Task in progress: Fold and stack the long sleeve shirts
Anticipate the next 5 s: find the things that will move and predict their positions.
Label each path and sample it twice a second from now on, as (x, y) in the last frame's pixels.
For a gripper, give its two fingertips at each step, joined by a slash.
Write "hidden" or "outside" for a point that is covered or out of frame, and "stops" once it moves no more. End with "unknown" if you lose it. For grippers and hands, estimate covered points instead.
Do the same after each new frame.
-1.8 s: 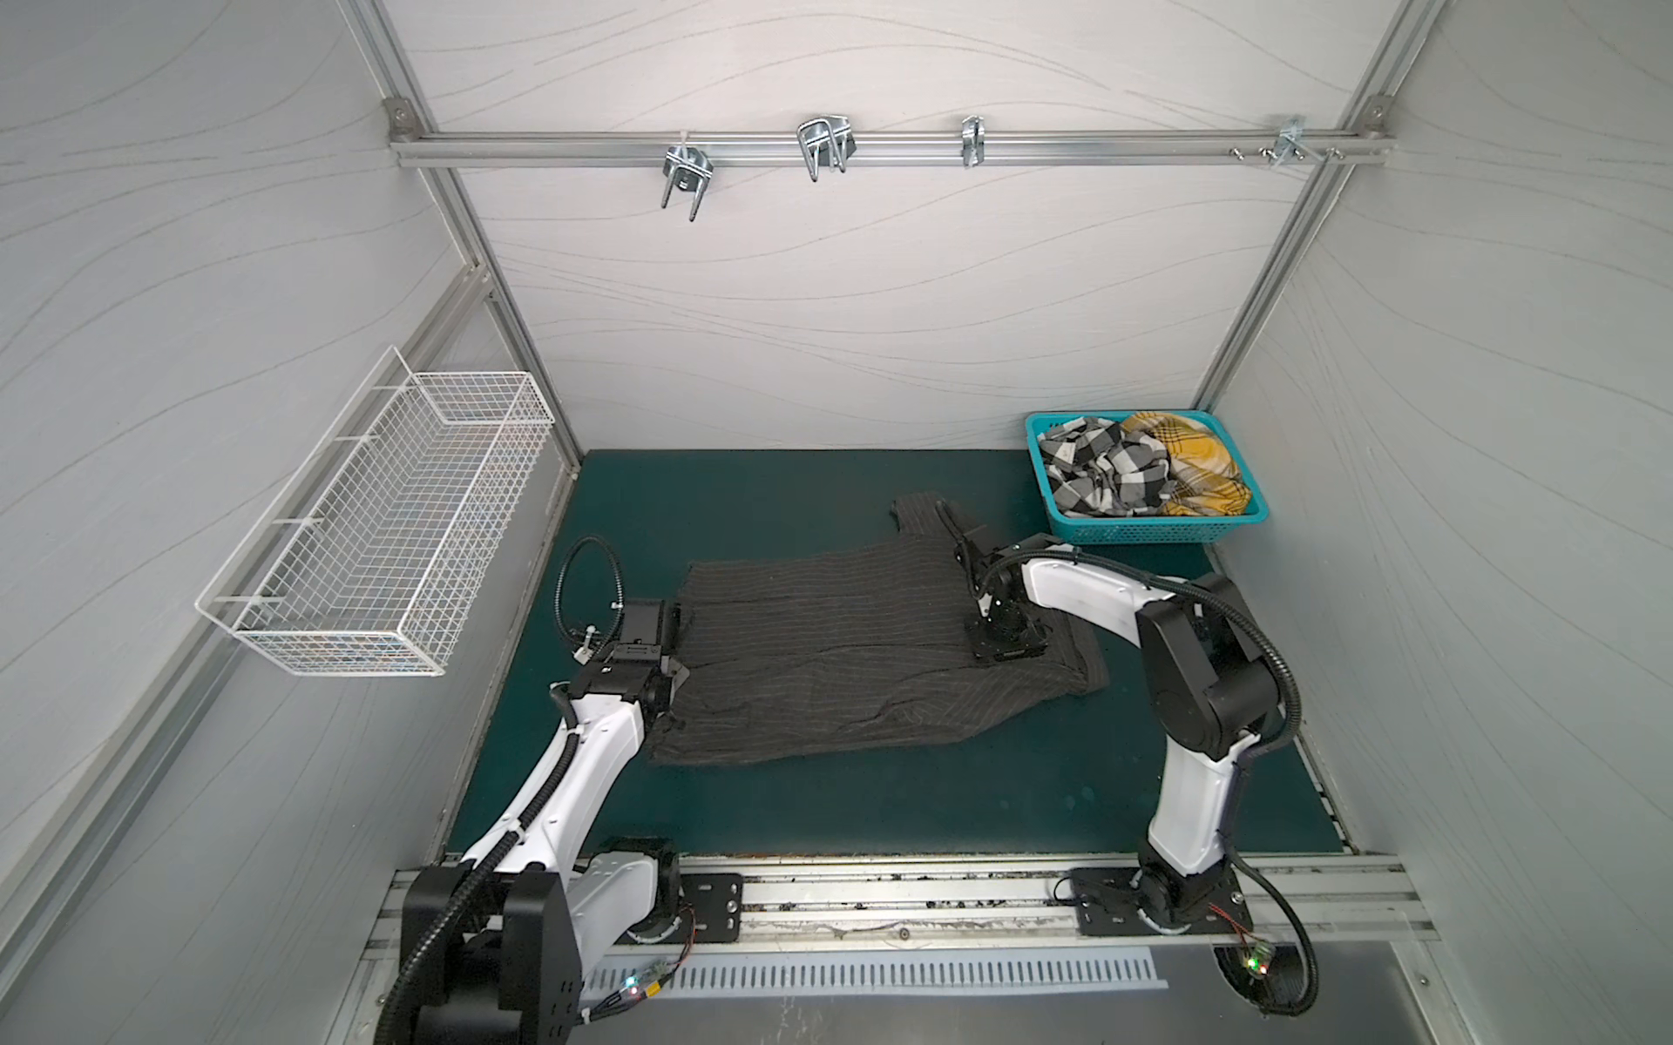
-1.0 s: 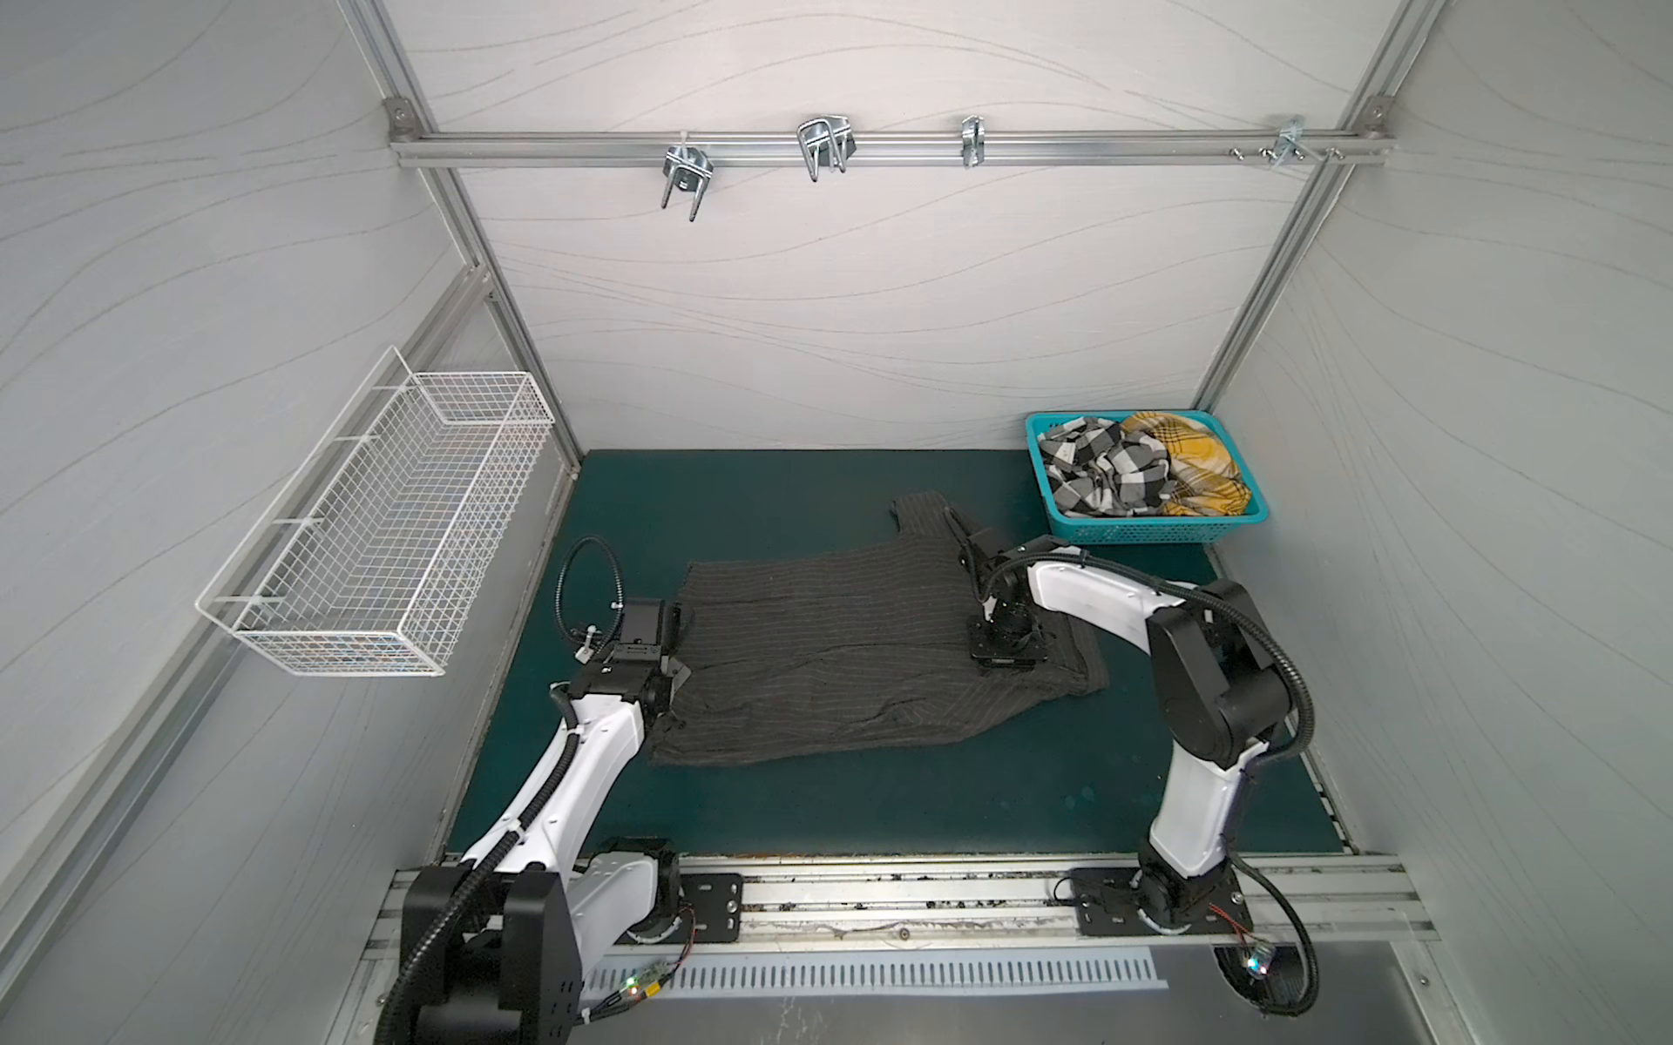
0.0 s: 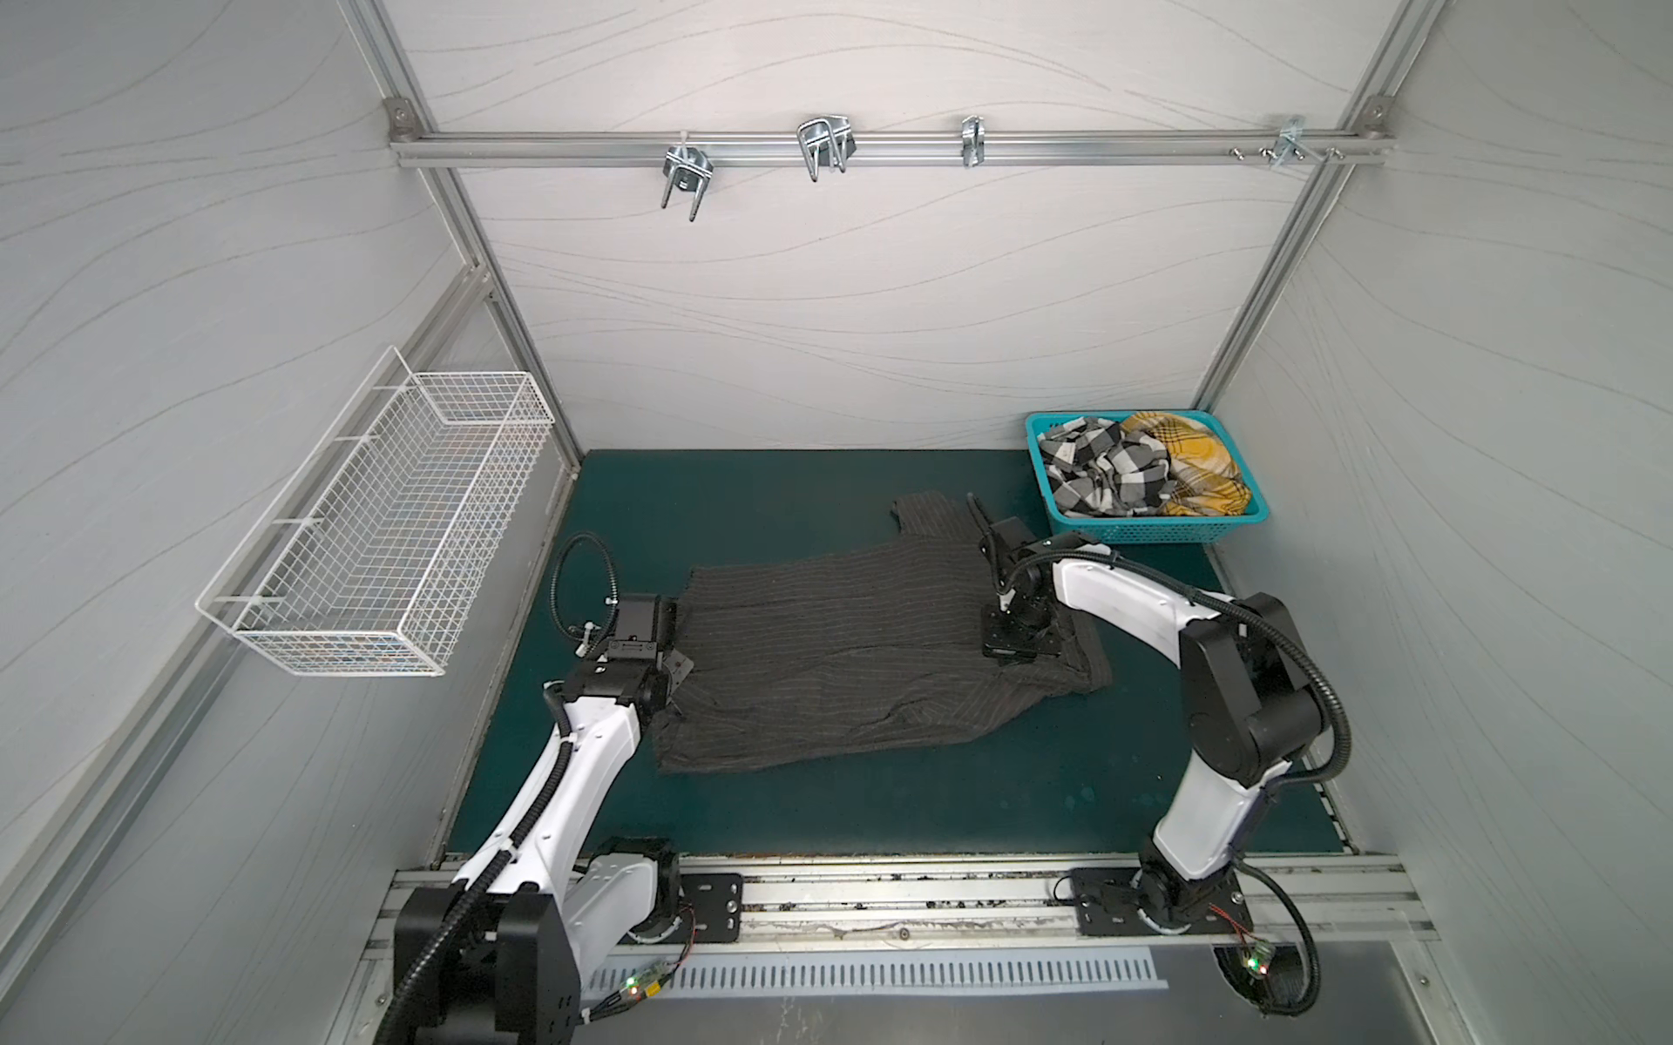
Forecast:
left gripper: (667, 687)/(677, 679) (667, 687)/(677, 679) (667, 687)/(677, 679) (667, 690)/(677, 682) (672, 731)/(682, 724) (652, 656)/(663, 648) (661, 686)/(682, 670) (672, 724)/(703, 700) (671, 726)/(703, 701) (676, 741)/(707, 711) (675, 745)/(709, 711)
right gripper: (993, 658)/(1014, 661) (993, 661)/(1014, 663) (991, 661)/(1012, 664) (1022, 637)/(1043, 642) (1020, 666)/(1040, 671) (1007, 654)/(1031, 659) (995, 678)/(1025, 681) (983, 705)/(1020, 705) (897, 682)/(927, 680) (880, 718)/(907, 711) (889, 705)/(918, 699)

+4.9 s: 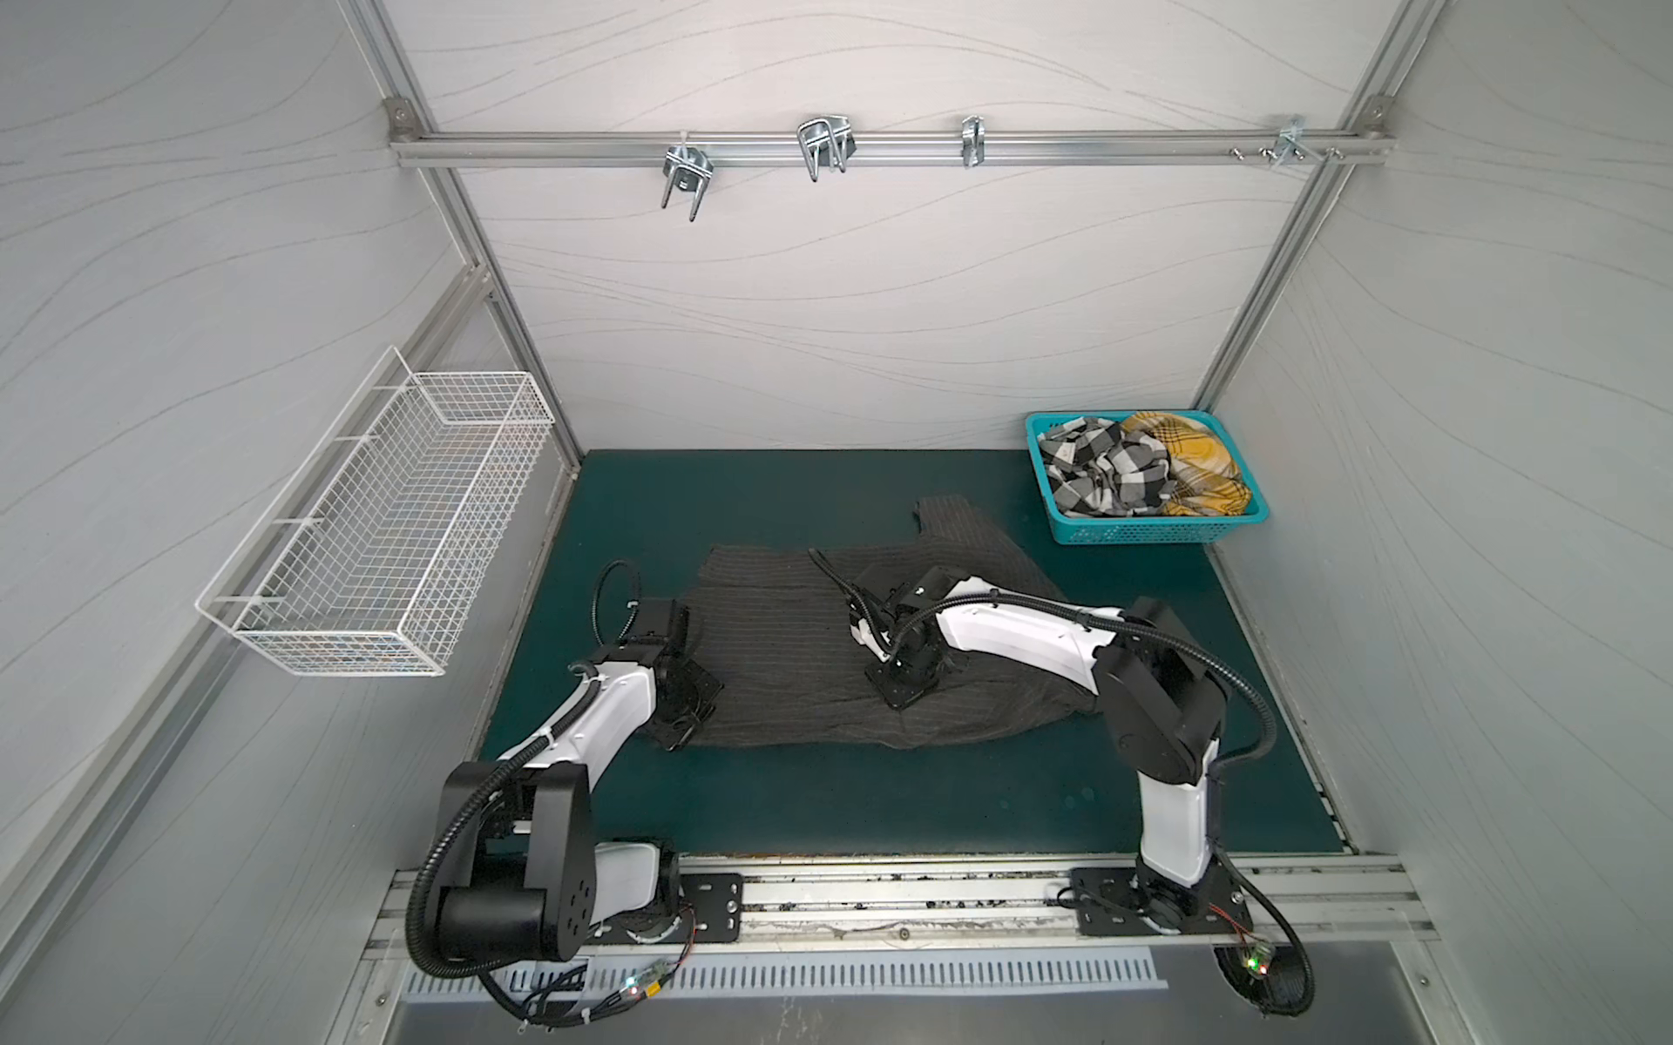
left gripper: (674, 747)/(708, 713) (679, 734)/(713, 702) (686, 683)/(720, 656) (687, 709)/(719, 681) (687, 633)/(715, 601) (684, 567)/(717, 542) (685, 561)/(722, 544) (687, 569)/(722, 551) (681, 576)/(717, 553) stops
right gripper: (889, 705)/(917, 700) (891, 701)/(920, 694) (942, 650)/(977, 651) (956, 677)/(993, 678) (958, 630)/(993, 633) (980, 584)/(1014, 594) (997, 580)/(1031, 593) (1000, 585)/(1035, 598) (997, 545)/(1029, 559) (1000, 546)/(1032, 555) (997, 563)/(1026, 567)

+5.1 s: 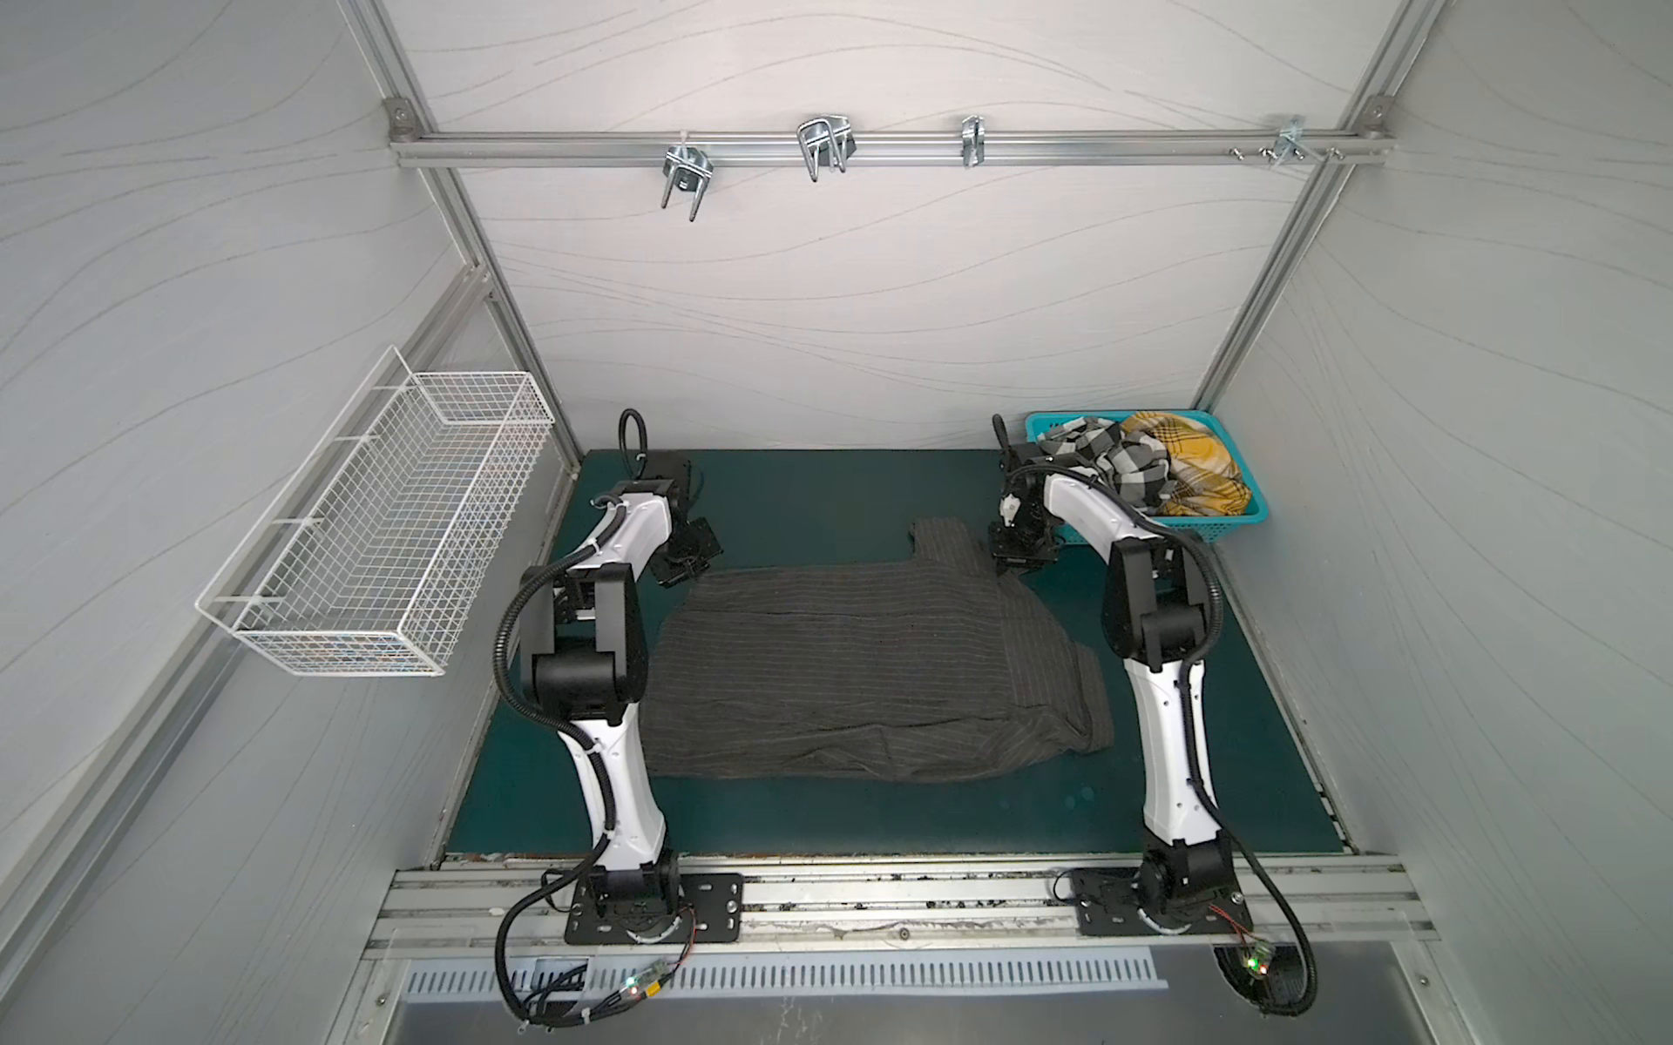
dark gray pinstriped shirt: (865, 666) (865, 666) (864, 678) (861, 691) stops
left gripper: (677, 583)/(716, 556) (674, 580)/(711, 556) (666, 608)/(693, 586) (657, 651)/(678, 632) (652, 687)/(673, 670) (655, 672)/(678, 652) (664, 683)/(697, 655) (664, 700)/(704, 667) (663, 701)/(702, 670) (677, 684)/(715, 654) (710, 648)/(747, 620)
right gripper: (996, 567)/(1025, 570) (1001, 570)/(1027, 572) (1018, 591)/(1042, 597) (1026, 630)/(1050, 636) (1020, 665)/(1045, 670) (1012, 645)/(1042, 652) (965, 601)/(996, 609) (941, 580)/(962, 585) (925, 597)/(941, 602) (911, 626)/(928, 633) (935, 614)/(956, 622)

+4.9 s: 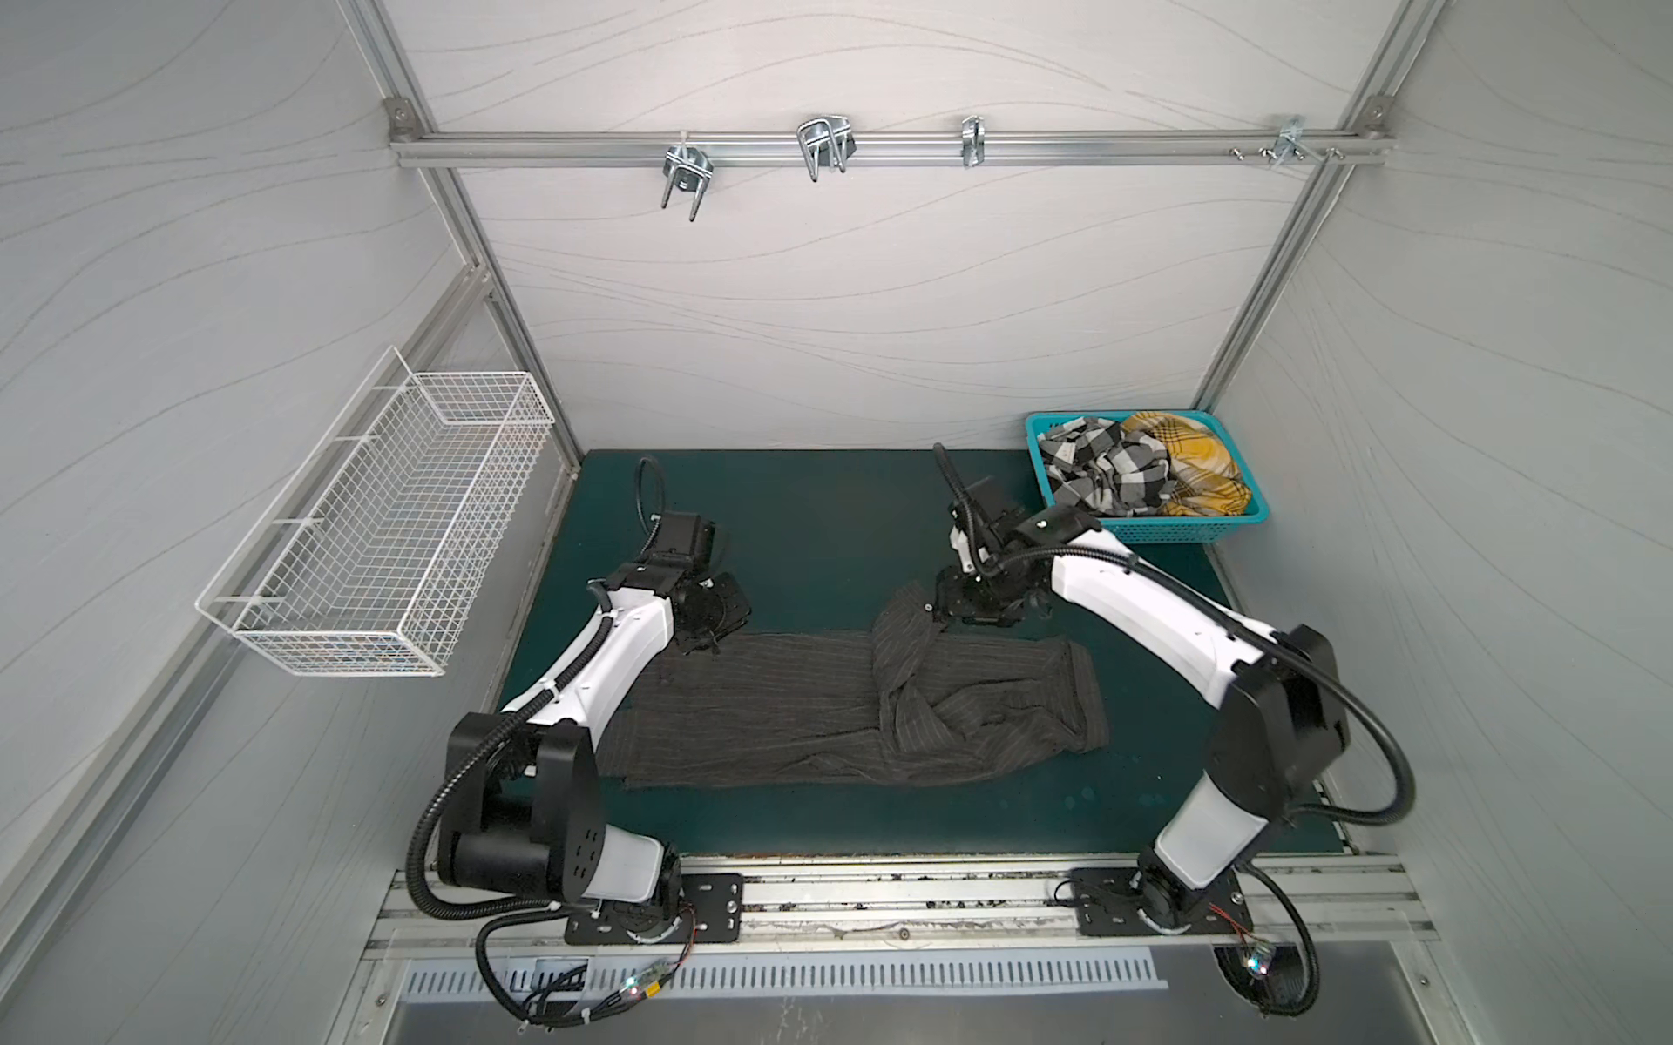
left gripper: (708, 648)/(745, 619) (721, 652)/(758, 625) (729, 653)/(765, 627) (742, 619)/(782, 588) (746, 660)/(788, 629) (740, 704)/(784, 675) (735, 739)/(778, 712) (737, 752)/(781, 724) (762, 632)/(779, 615) (786, 521)/(793, 506) (798, 514)/(809, 494)
right gripper: (936, 614)/(957, 622) (932, 614)/(951, 620) (925, 588)/(941, 596) (899, 577)/(915, 588) (879, 676)/(900, 687) (897, 699)/(920, 711) (929, 674)/(954, 686) (933, 679)/(959, 690) (938, 648)/(966, 660) (934, 568)/(956, 588) (893, 563)/(913, 588)

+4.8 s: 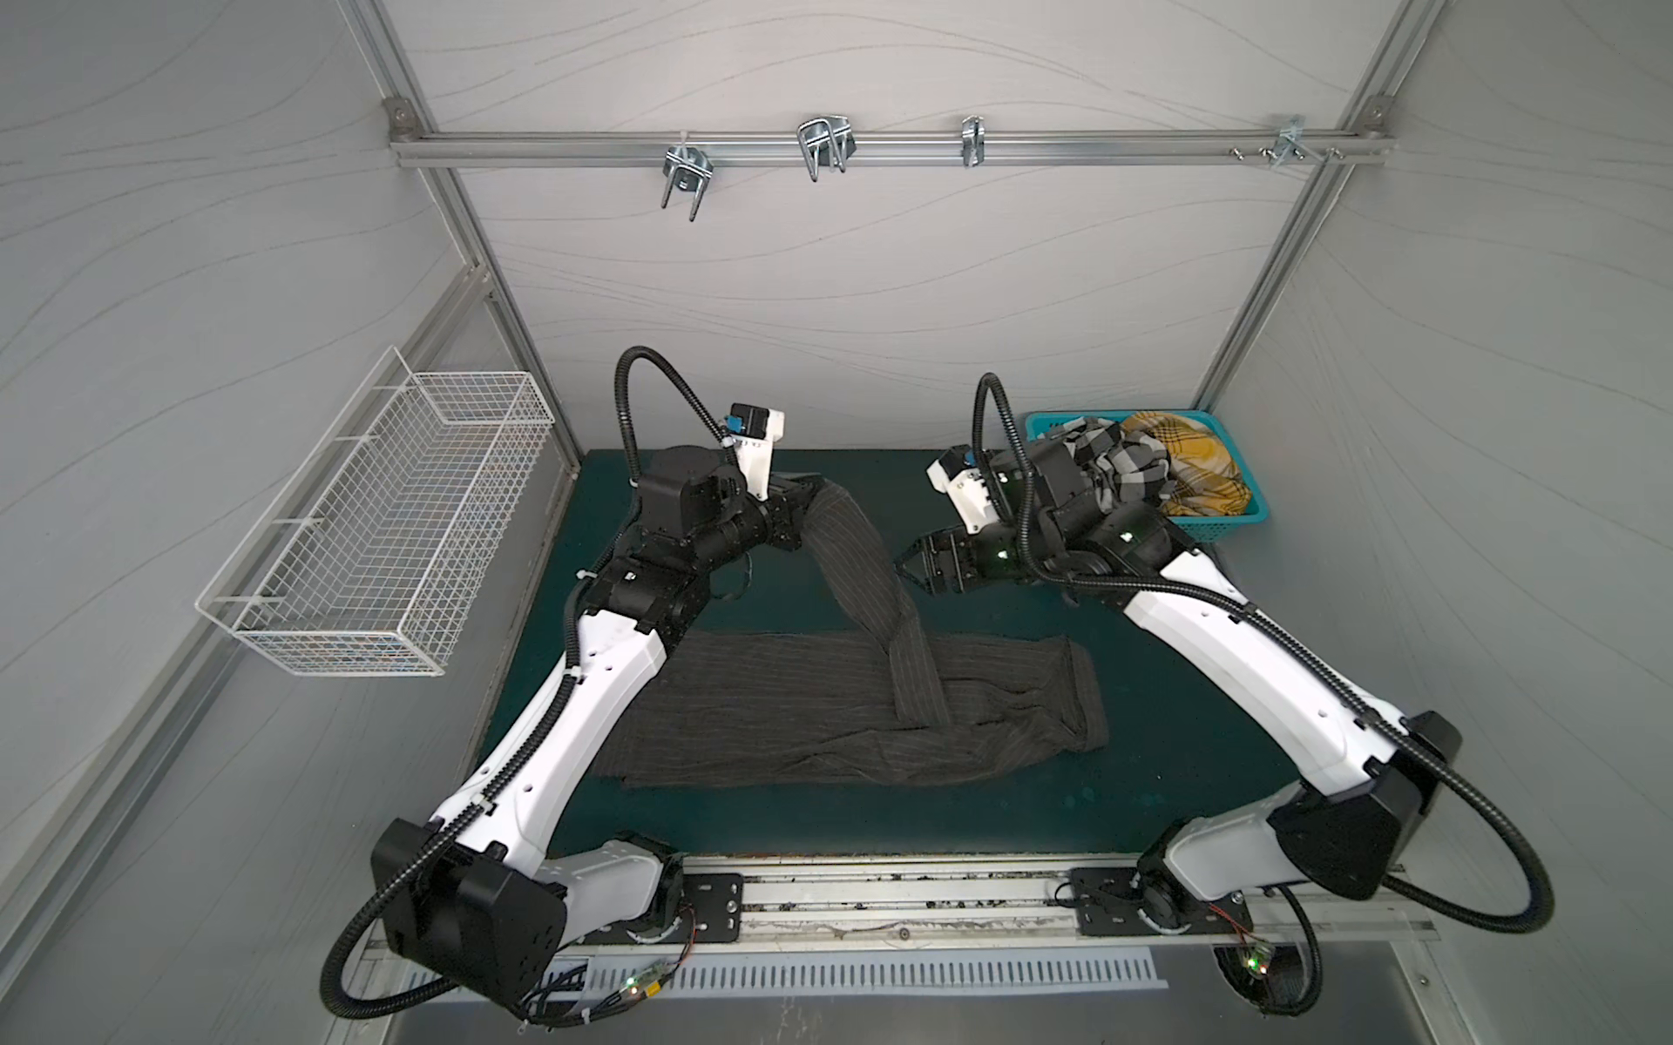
left gripper: (803, 504)/(813, 486) (792, 529)/(804, 507) (782, 553)/(795, 528) (772, 618)/(789, 582) (760, 680)/(783, 632) (747, 699)/(775, 644) (777, 606)/(800, 554) (800, 588)/(820, 555) (795, 551)/(810, 535) (734, 559)/(742, 544) (719, 613)/(727, 598)
right gripper: (897, 562)/(917, 588) (889, 566)/(907, 588) (881, 571)/(897, 588) (874, 568)/(890, 581) (870, 599)/(890, 608) (877, 675)/(905, 681) (961, 622)/(990, 637) (992, 640)/(1023, 654) (1004, 645)/(1038, 661) (1009, 649)/(1046, 667) (1021, 661)/(1055, 675)

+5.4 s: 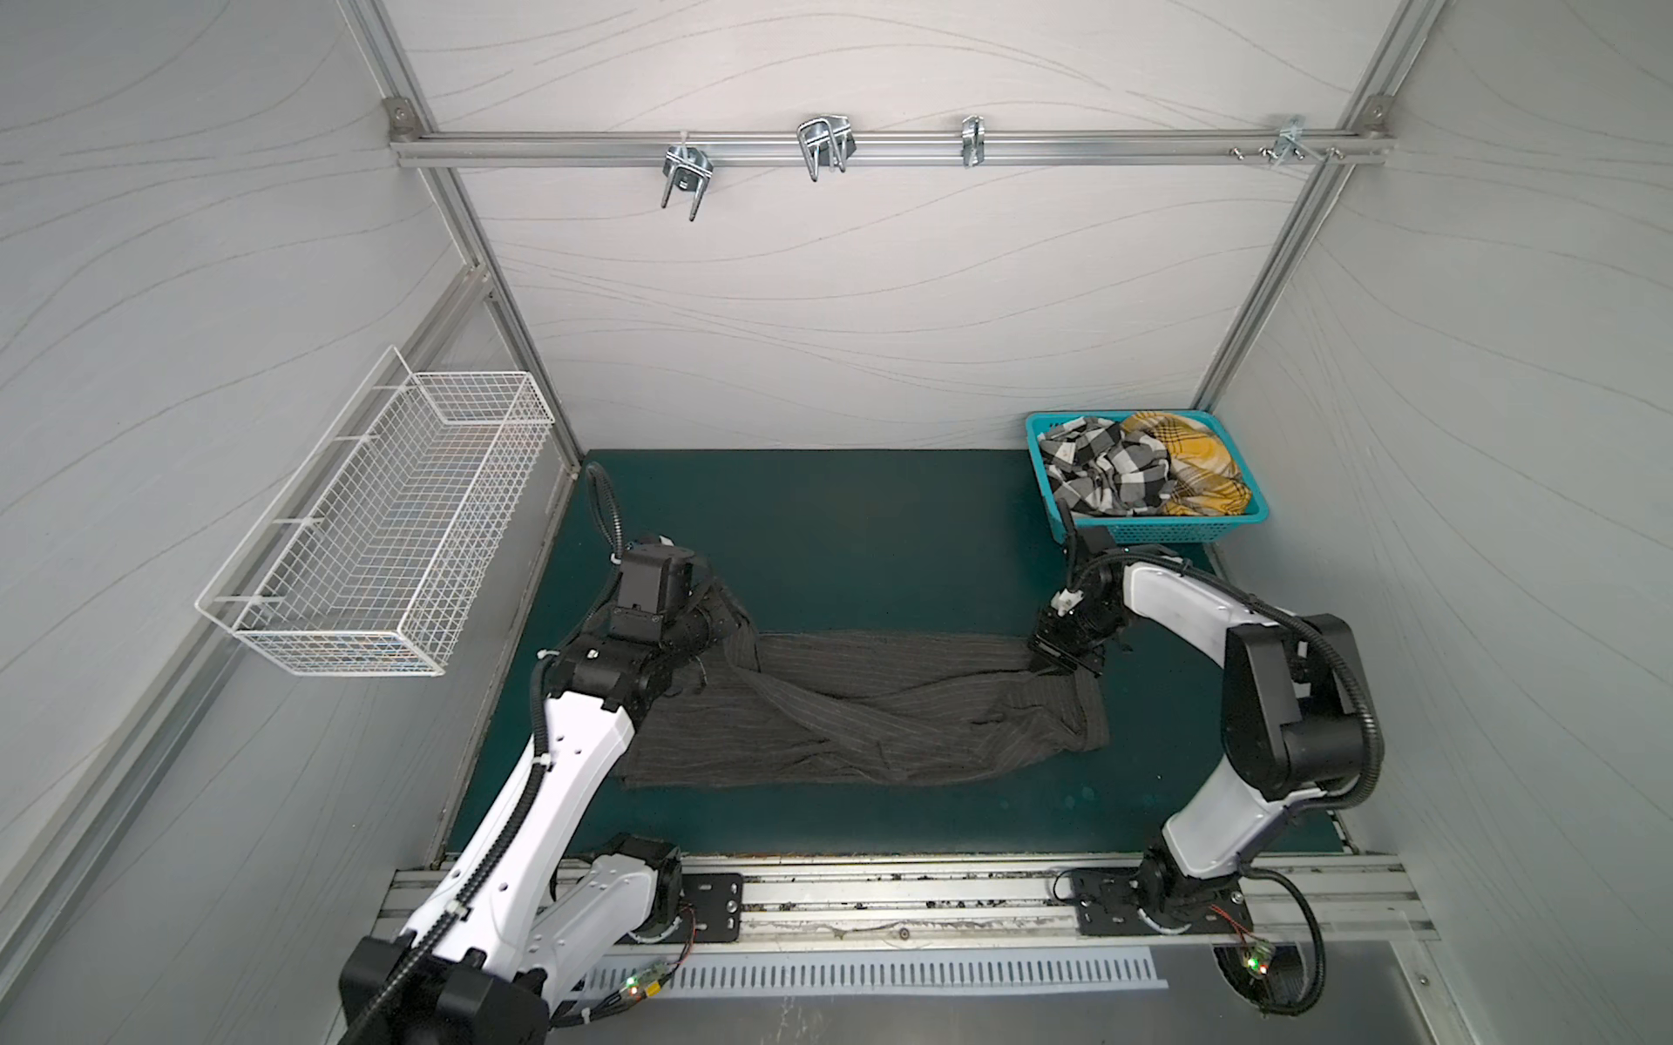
dark gray pinstriped shirt: (847, 703) (852, 705) (852, 705) (852, 705) (852, 705) (850, 700) (854, 668) (870, 661) (879, 650) (883, 620) (884, 614)
left gripper: (703, 640)/(714, 624) (678, 688)/(688, 677) (668, 672)/(678, 662) (669, 691)/(679, 681) (688, 646)/(703, 631) (695, 679)/(727, 656) (755, 723)/(789, 695) (782, 699)/(817, 677) (797, 674)/(833, 655) (793, 659)/(832, 636) (794, 712)/(831, 691)
right gripper: (1033, 661)/(1059, 669) (1033, 663)/(1059, 669) (1023, 657)/(1052, 664) (1013, 656)/(1046, 666) (1016, 711)/(1050, 719) (986, 721)/(1014, 726) (942, 567)/(971, 577) (928, 588)/(958, 594) (925, 624)/(955, 627) (952, 622)/(985, 629) (923, 714)/(955, 711)

